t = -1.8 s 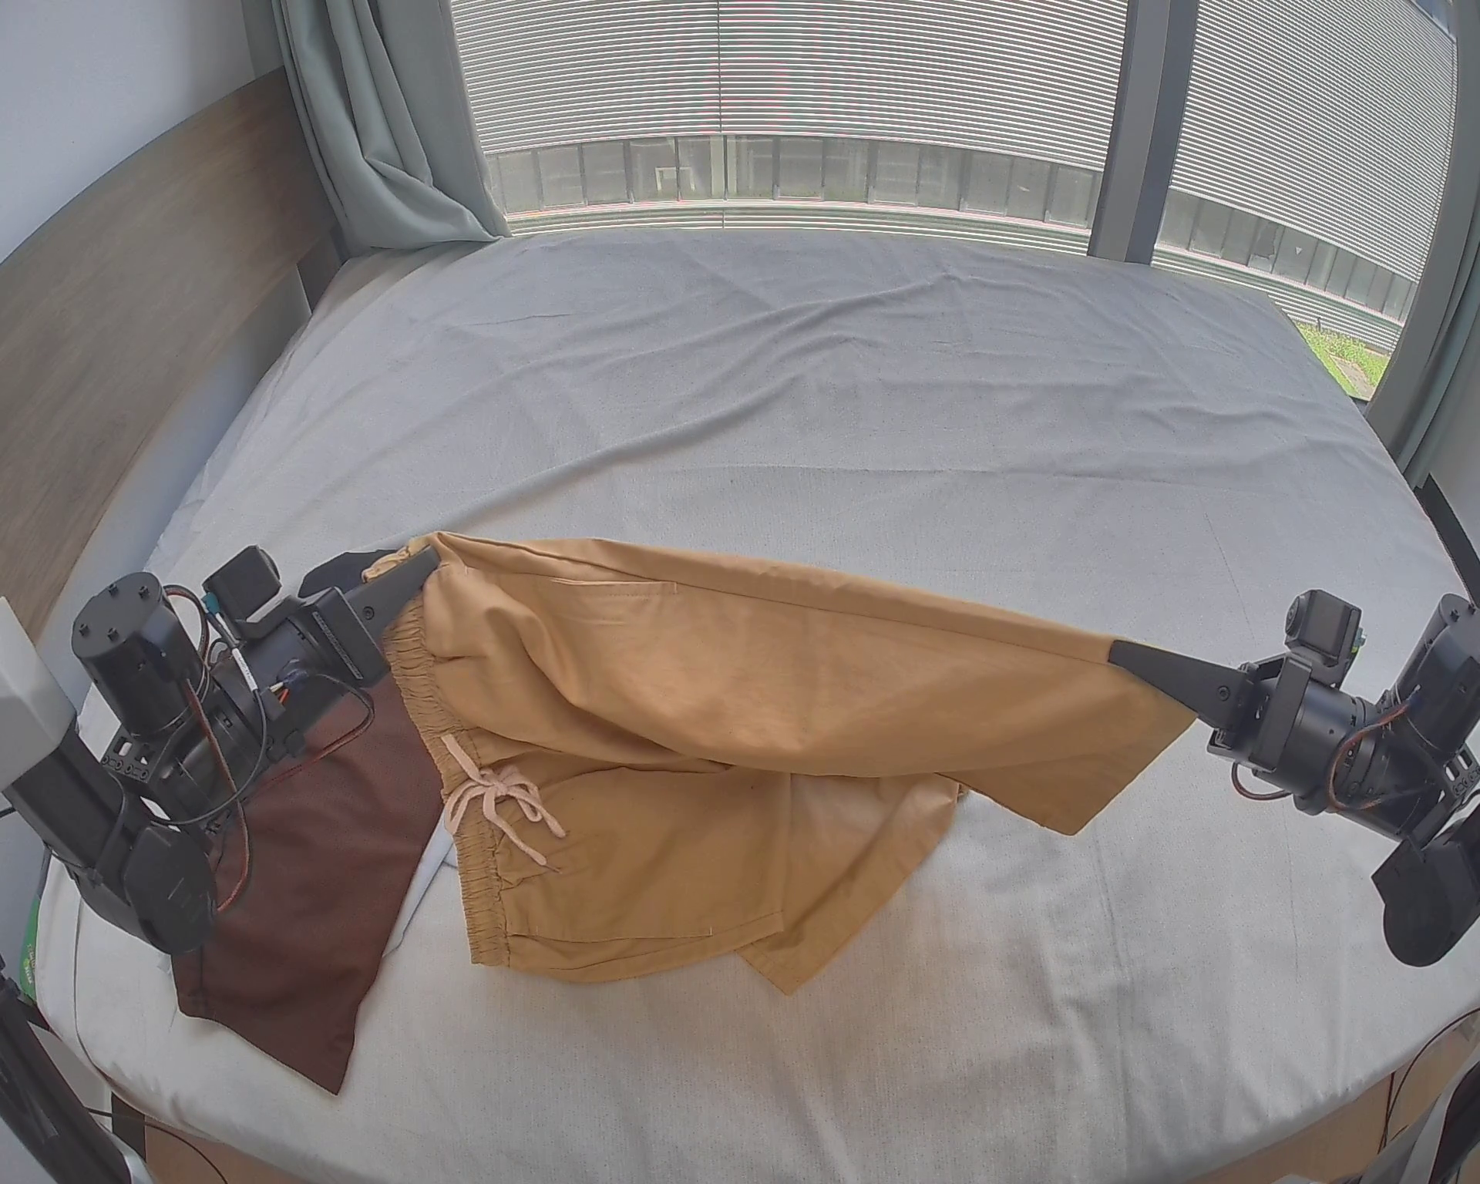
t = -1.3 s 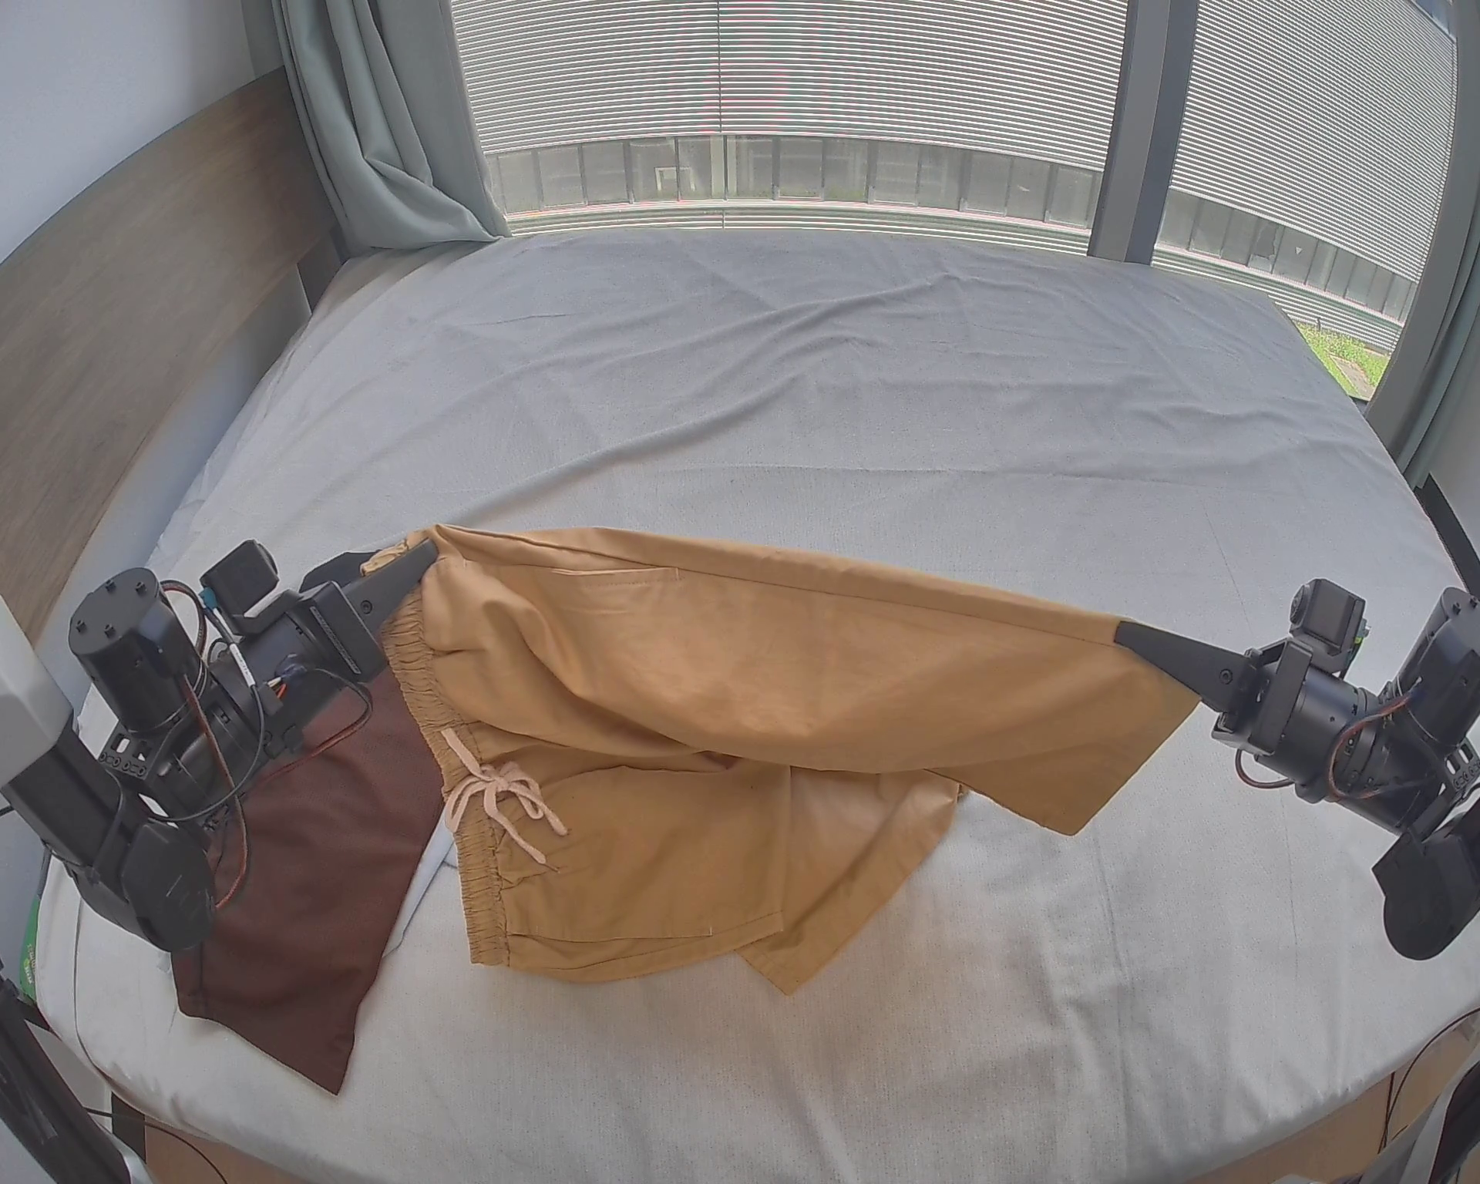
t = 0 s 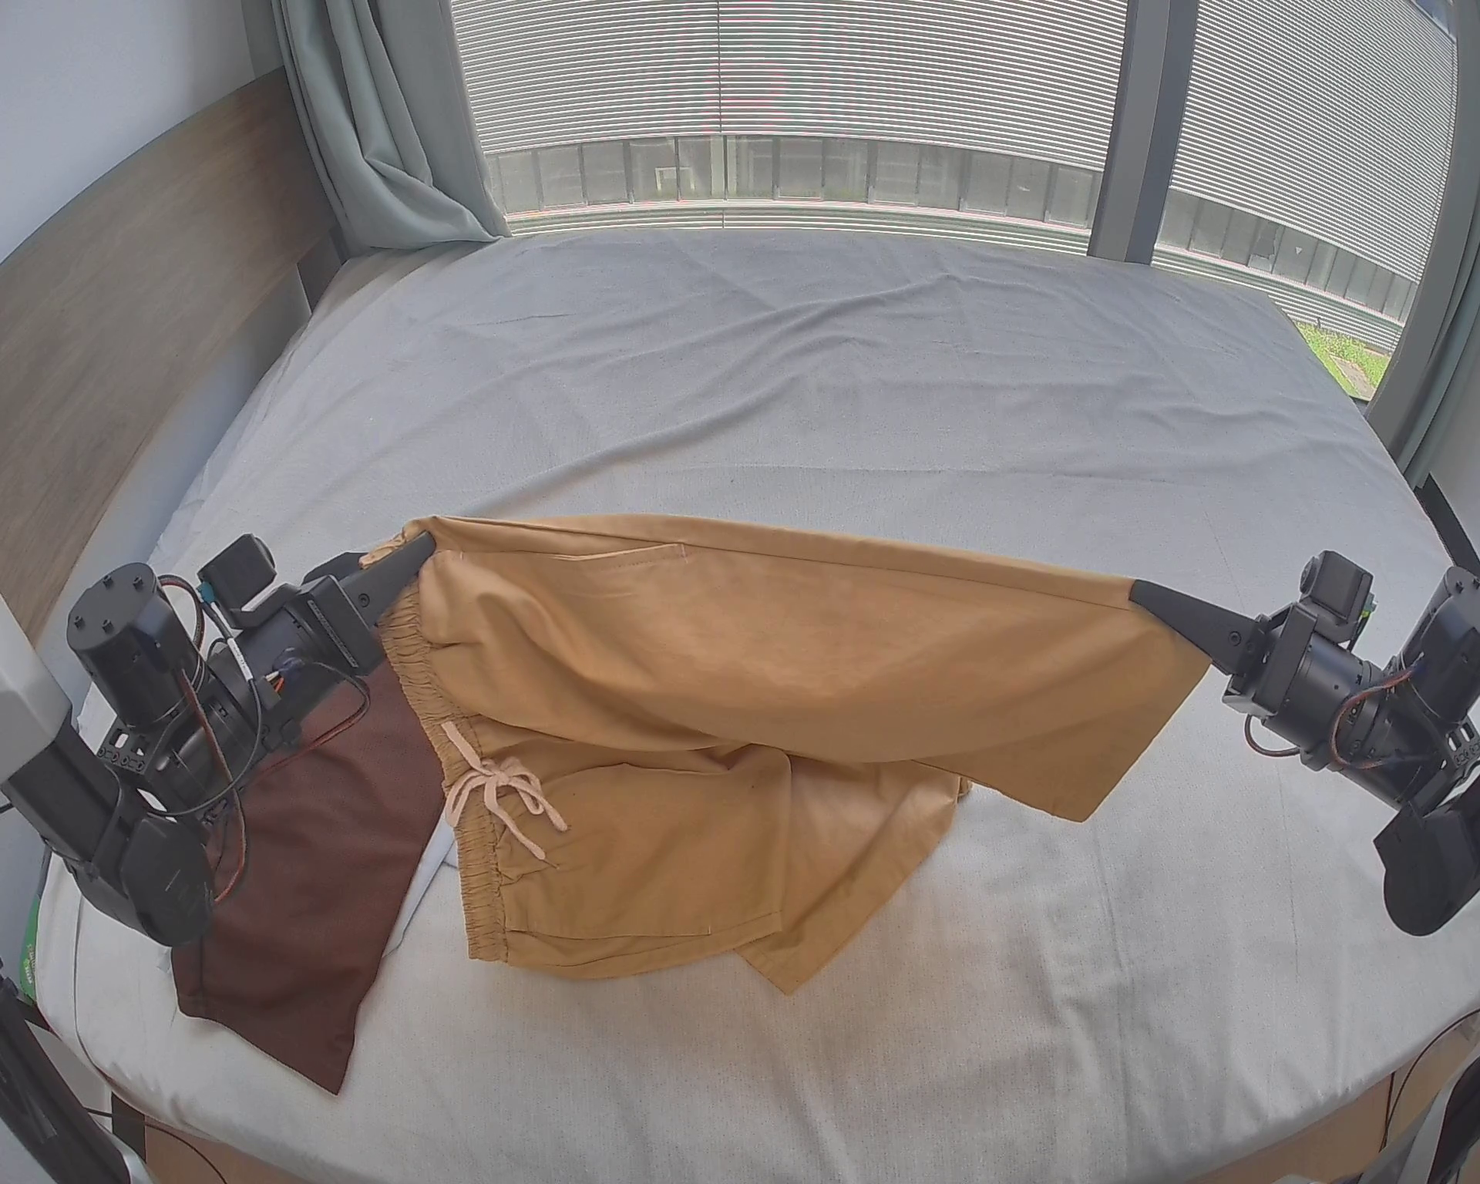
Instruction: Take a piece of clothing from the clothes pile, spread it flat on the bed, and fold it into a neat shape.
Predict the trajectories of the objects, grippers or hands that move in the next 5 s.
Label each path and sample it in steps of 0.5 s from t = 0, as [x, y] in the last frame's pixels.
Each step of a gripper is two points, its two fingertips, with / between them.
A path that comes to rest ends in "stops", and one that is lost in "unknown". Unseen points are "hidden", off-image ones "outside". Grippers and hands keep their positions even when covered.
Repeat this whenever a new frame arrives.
tan drawstring shorts: [735, 726] [733, 722] [731, 718] [729, 704] [727, 697] [722, 695] [717, 694] [713, 694] [708, 692] [703, 694] [697, 706]
robot's left gripper: [421, 546]/[425, 545] [415, 543]/[419, 542] [414, 540]/[418, 539] [420, 536]/[424, 534] [429, 542]/[432, 540] [434, 543]/[438, 541] [440, 526]/[444, 524] [433, 522]/[437, 521] [436, 512]/[440, 509] [446, 518]/[449, 515] [453, 515]/[457, 512]
robot's right gripper: [1140, 584]/[1139, 586] [1151, 575]/[1150, 576] [1146, 572]/[1146, 573] [1112, 519]/[1112, 520] [1082, 501]/[1083, 503] [1053, 503]/[1053, 504] [1029, 503]/[1030, 504] [1012, 493]/[1013, 494] [994, 489]/[995, 490] [989, 477]/[990, 478] [981, 473]/[982, 474]

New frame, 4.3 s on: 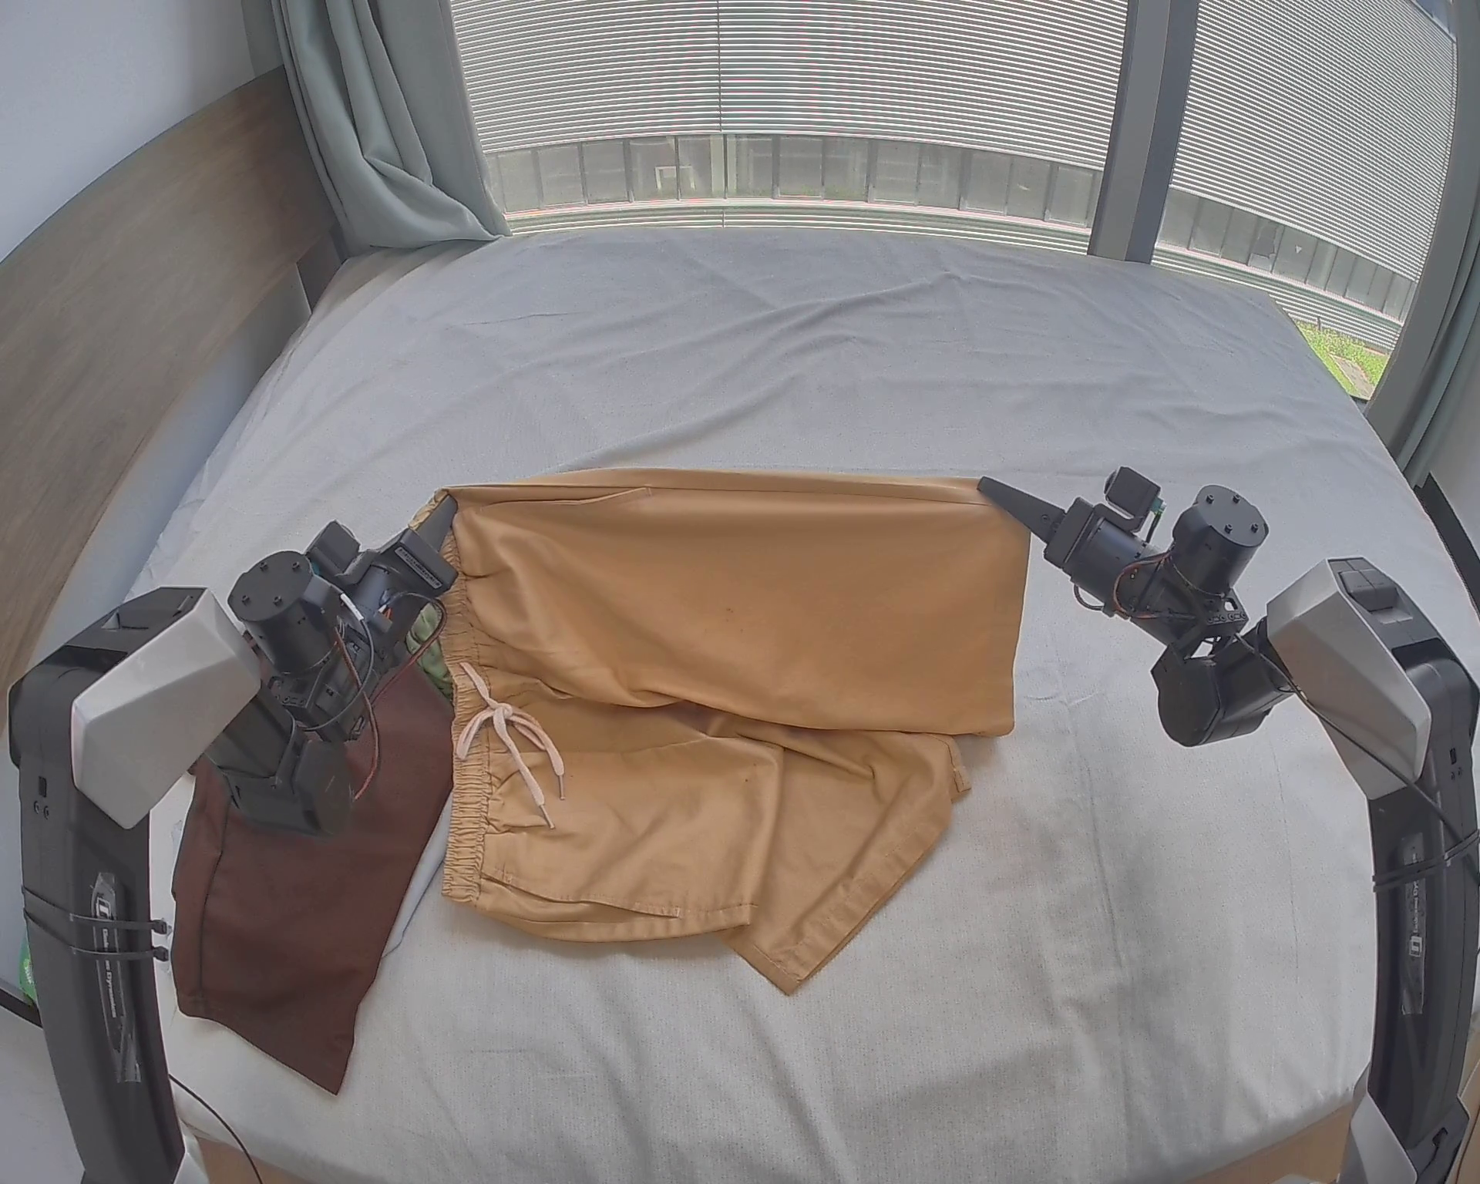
tan drawstring shorts: [705, 689] [700, 701] [694, 714] [689, 724] stops
robot's left gripper: [442, 510]/[445, 507] [452, 516]/[455, 514] [434, 533]/[481, 492] [438, 584]/[490, 539] [414, 639]/[474, 596] [400, 658]/[466, 636] [397, 702]/[465, 710] [392, 734]/[457, 754] [402, 755]/[471, 785] stops
robot's right gripper: [993, 481]/[994, 481] [983, 477]/[984, 477] [975, 447]/[996, 465] [970, 511]/[1000, 533] [992, 586]/[1023, 603] [994, 640]/[1025, 654] [990, 673]/[1025, 681] [986, 672]/[1021, 680] [963, 719]/[1001, 728] [938, 766]/[981, 777] [902, 811]/[949, 821]

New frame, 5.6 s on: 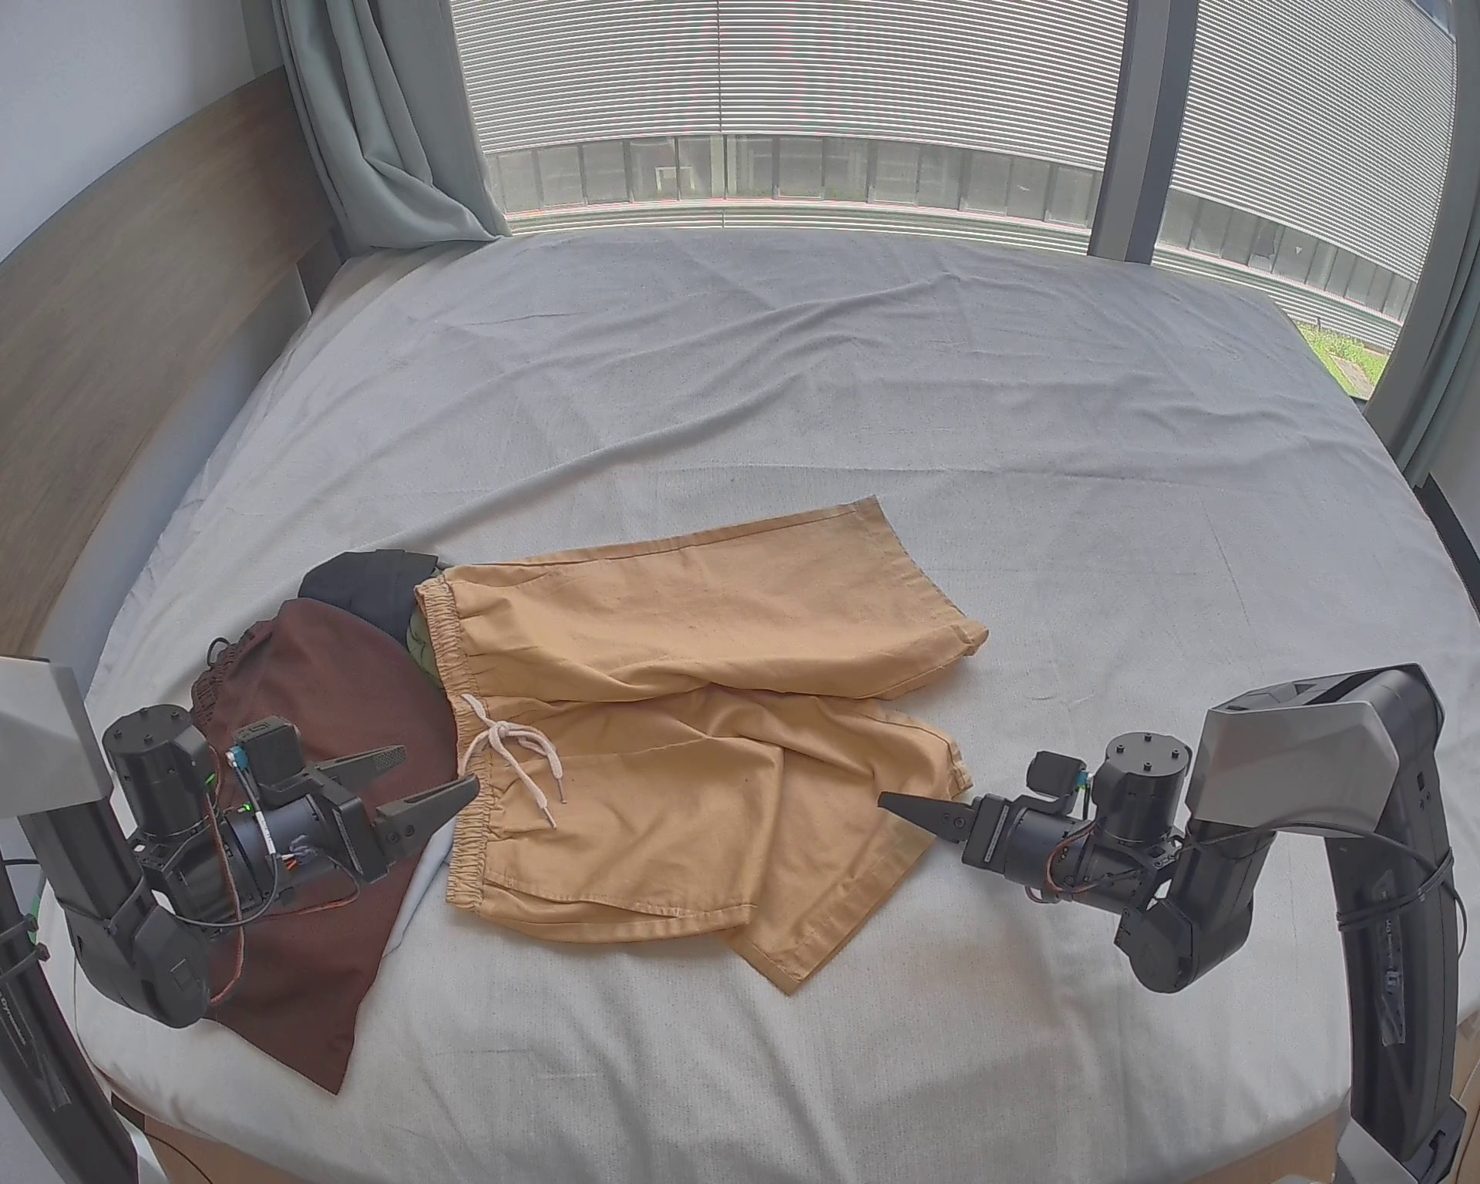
robot's right gripper: [885, 794]/[933, 810] [911, 750]/[957, 769] [942, 750]/[949, 753] [971, 724]/[974, 725] [994, 696]/[996, 698] [988, 673]/[990, 674] [978, 668]/[986, 672] [962, 691]/[1012, 704] [965, 778]/[1015, 783] [935, 858]/[989, 852] [909, 909]/[965, 897]

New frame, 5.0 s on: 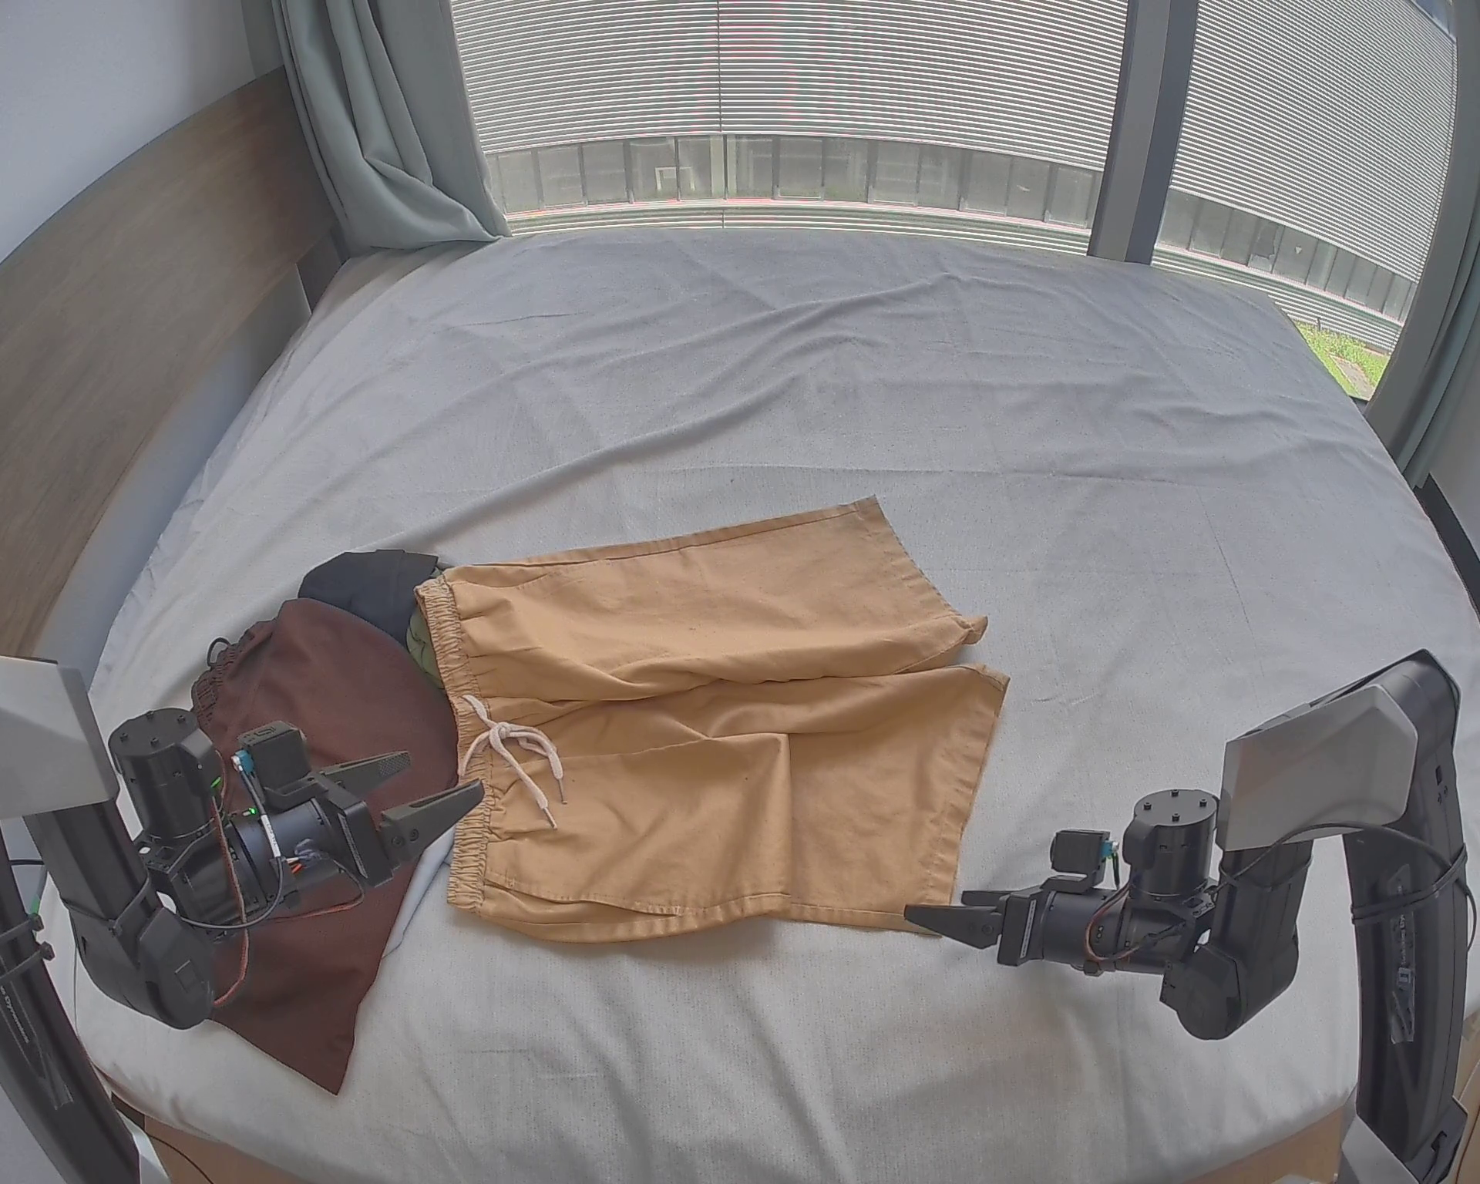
robot's left gripper: [408, 760]/[478, 790] [408, 760]/[478, 790] [408, 759]/[478, 789] [407, 757]/[476, 787] [404, 762]/[473, 790] [409, 790]/[475, 814] [412, 820]/[474, 840] [421, 852]/[482, 867] [436, 879]/[495, 892] [452, 888]/[508, 888] [465, 896]/[510, 896]
robot's right gripper: [909, 909]/[965, 897] [887, 914]/[943, 900] [895, 904]/[921, 899] [913, 906]/[916, 906] [968, 900]/[971, 900] [990, 889]/[993, 888] stops

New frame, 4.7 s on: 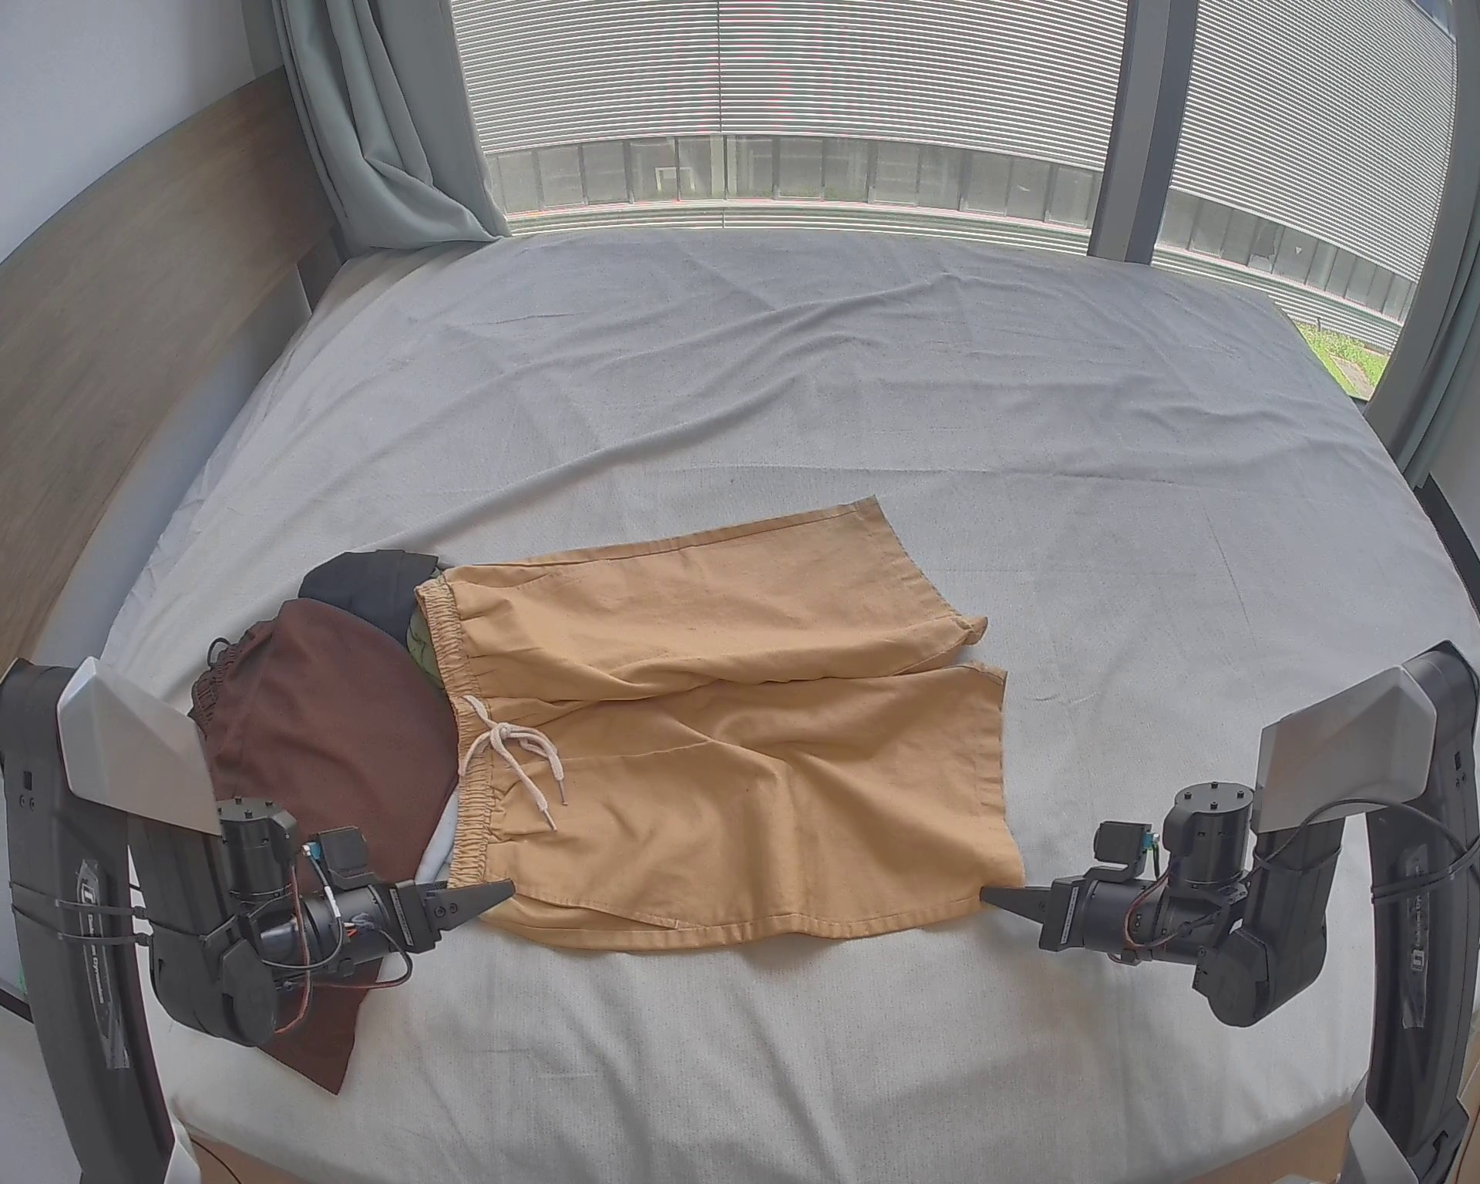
tan drawstring shorts: [721, 735] [721, 738] [721, 744] [719, 762] [716, 777] [712, 789] [710, 796] [711, 796] [714, 793] stops
robot's left gripper: [455, 891]/[511, 890] [486, 896]/[492, 896] [480, 902]/[484, 903] [461, 937]/[465, 938] [448, 968]/[452, 969] [439, 995]/[444, 997] [437, 1014]/[442, 1016] [442, 984]/[447, 986] [454, 931]/[459, 934] [453, 903]/[457, 905] [450, 865]/[455, 867]
robot's right gripper: [984, 888]/[987, 888] [984, 890]/[987, 890] [990, 909]/[994, 908] [1010, 939]/[1013, 938] [1024, 953]/[1028, 952] [1034, 976]/[1038, 974] [1038, 991]/[1042, 989] [1031, 975]/[1034, 972] [1023, 943]/[1026, 940] stops

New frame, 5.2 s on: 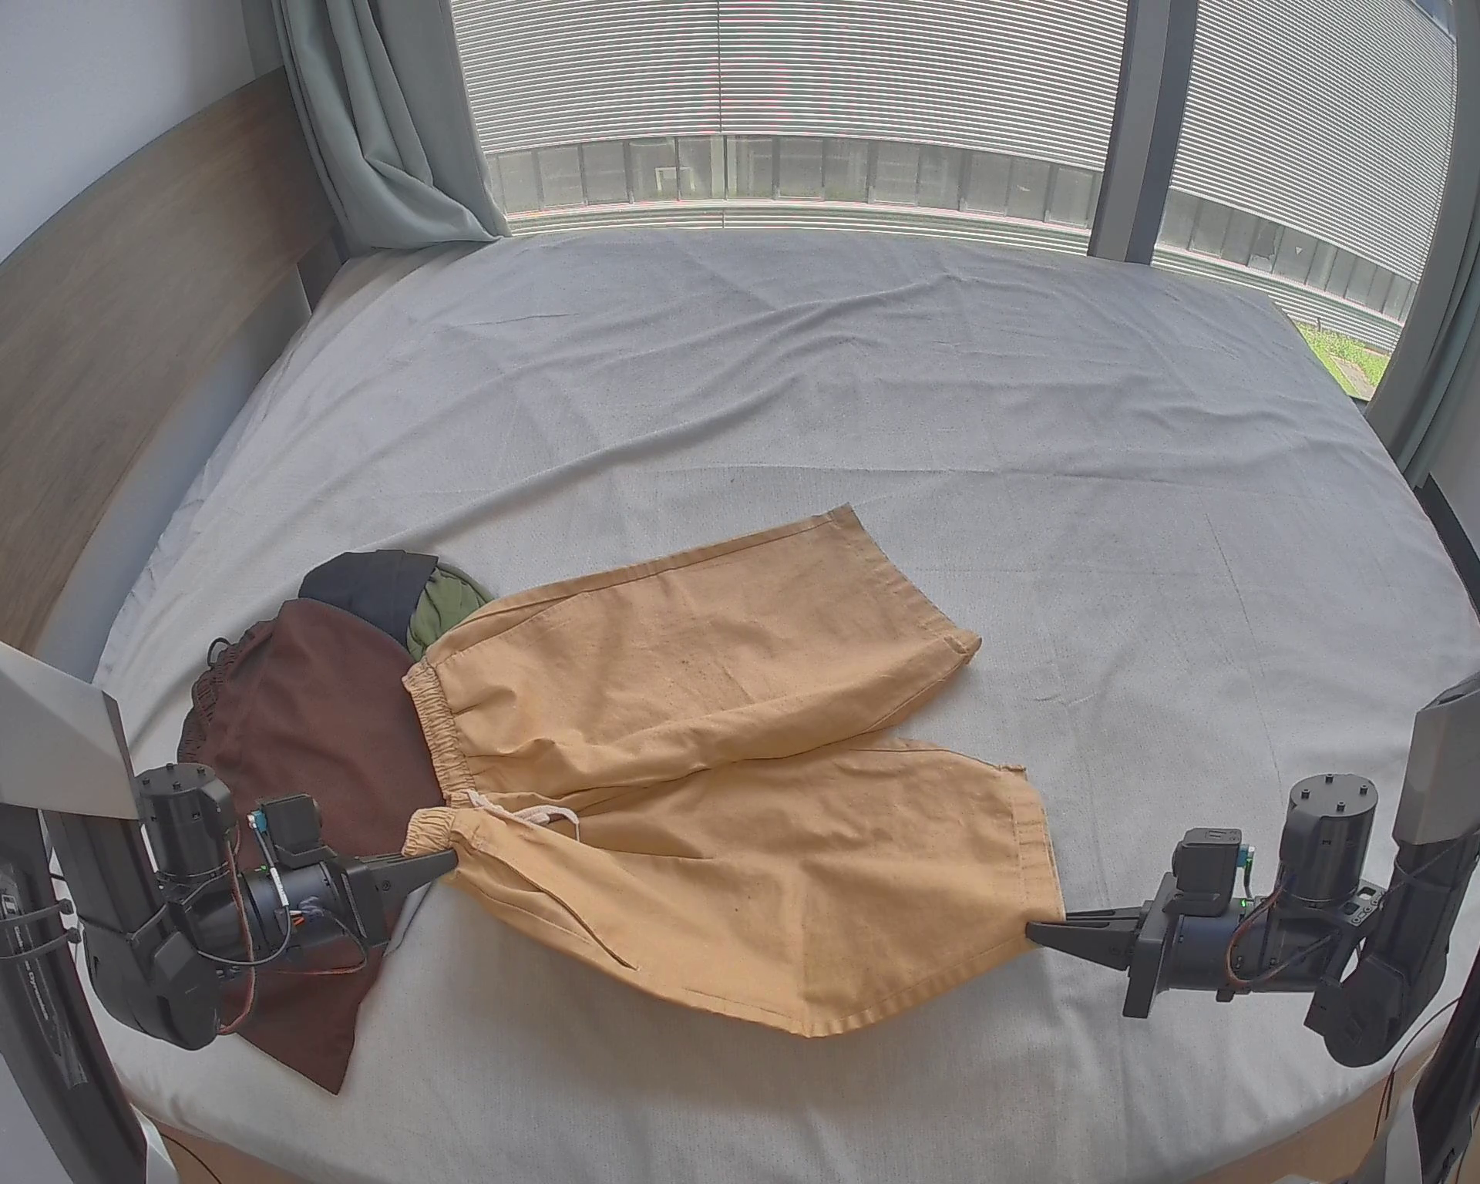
tan drawstring shorts: [717, 779] [719, 776] [719, 775] [715, 763] [706, 739] [705, 724] [711, 707] [715, 688] [711, 667] [707, 655] [701, 651]
robot's left gripper: [448, 857]/[453, 859] [442, 843]/[447, 844] [440, 840]/[444, 841] [433, 826]/[437, 828] [417, 790]/[421, 791] [412, 782]/[416, 782] [410, 776]/[414, 777] [402, 761]/[406, 761] [400, 747]/[404, 747] [394, 732]/[398, 731] [394, 721]/[398, 720]
robot's right gripper: [1030, 926]/[1032, 922] [1039, 929]/[1041, 925] [1045, 930]/[1047, 926] [1053, 925]/[1056, 920] [1037, 801]/[1040, 798] [1021, 737]/[1023, 735] [1013, 653]/[1016, 652] [1004, 571]/[1007, 571] [975, 506]/[978, 507] [950, 471]/[953, 472] [935, 459]/[938, 460]

